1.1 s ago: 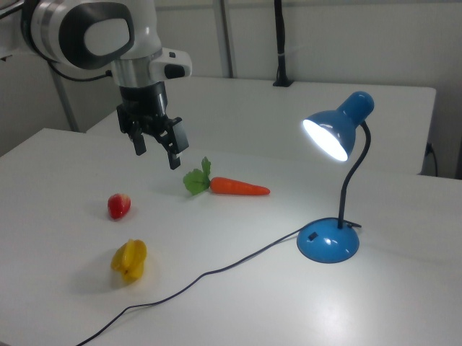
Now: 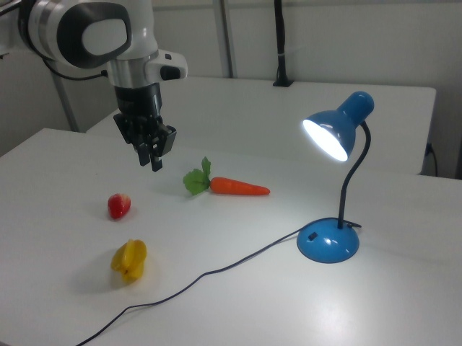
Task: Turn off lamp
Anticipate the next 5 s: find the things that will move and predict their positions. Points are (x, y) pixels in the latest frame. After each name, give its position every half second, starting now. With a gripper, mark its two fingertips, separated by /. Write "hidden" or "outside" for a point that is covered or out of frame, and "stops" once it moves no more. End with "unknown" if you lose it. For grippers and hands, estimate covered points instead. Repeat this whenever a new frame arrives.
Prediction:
robot gripper: (144, 164)/(157, 169) (164, 167)/(171, 169) (197, 183)/(202, 185) (235, 207)/(241, 210) (266, 216)/(273, 217) (297, 222)/(304, 222) (301, 228)/(307, 228) (304, 234)/(310, 234) (298, 236)/(303, 236) (273, 230)/(278, 231) (242, 218)/(249, 222)

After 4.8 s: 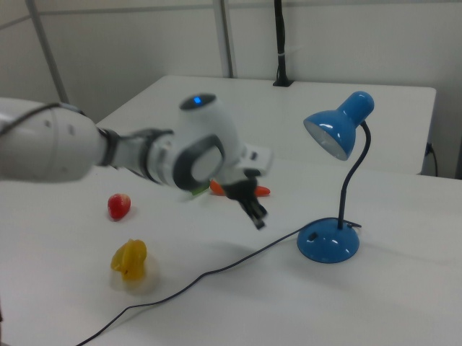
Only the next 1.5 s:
robot gripper: (258, 226)/(261, 228) (216, 205)/(229, 211) (174, 184)/(196, 195) (139, 167)/(169, 181)

